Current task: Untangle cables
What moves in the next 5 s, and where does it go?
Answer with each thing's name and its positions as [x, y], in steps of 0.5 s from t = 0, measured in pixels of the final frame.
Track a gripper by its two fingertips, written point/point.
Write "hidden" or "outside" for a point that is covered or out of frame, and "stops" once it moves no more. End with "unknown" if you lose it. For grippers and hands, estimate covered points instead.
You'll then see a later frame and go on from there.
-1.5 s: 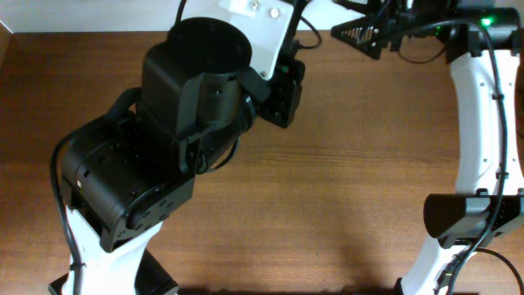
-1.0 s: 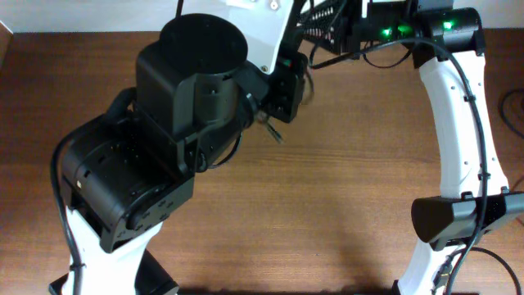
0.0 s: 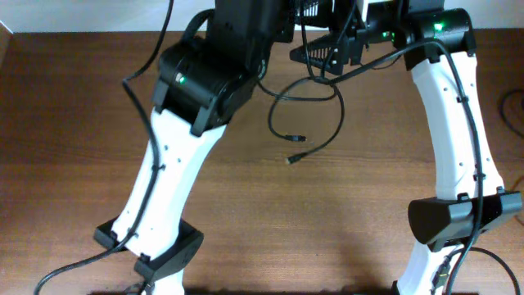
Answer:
black cable: [305, 102] [289, 84] [273, 65] [264, 54] hidden [509, 147] [509, 153] stops
robot's left gripper: outside outside outside [292, 13]/[292, 13] [258, 27]/[315, 40] [255, 41]/[312, 54] [98, 85]/[164, 72] [99, 93]/[162, 76] outside [65, 90]/[139, 93] [120, 166]/[172, 168]
robot's right gripper: [290, 54]/[282, 19] [310, 22]/outside [300, 53]/[299, 13] [299, 33]/[302, 17] outside outside [472, 57]/outside [489, 79]/outside [477, 38]/outside [440, 55]/[473, 61] [442, 56]/[476, 62]

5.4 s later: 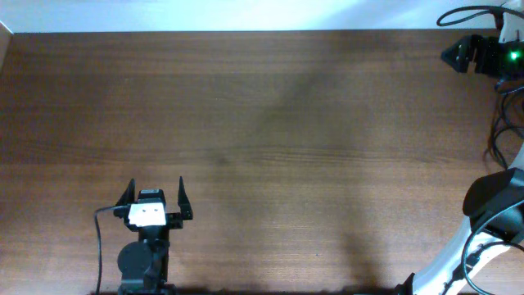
robot's right gripper: [442, 56]/[476, 62] [442, 56]/[476, 62] [442, 56]/[476, 62] [442, 56]/[476, 62] [377, 56]/[427, 26] [395, 74]/[464, 30] [373, 156]/[424, 131] [379, 179]/[429, 168] [377, 176]/[420, 174] [375, 180]/[421, 177] [380, 178]/[425, 178]

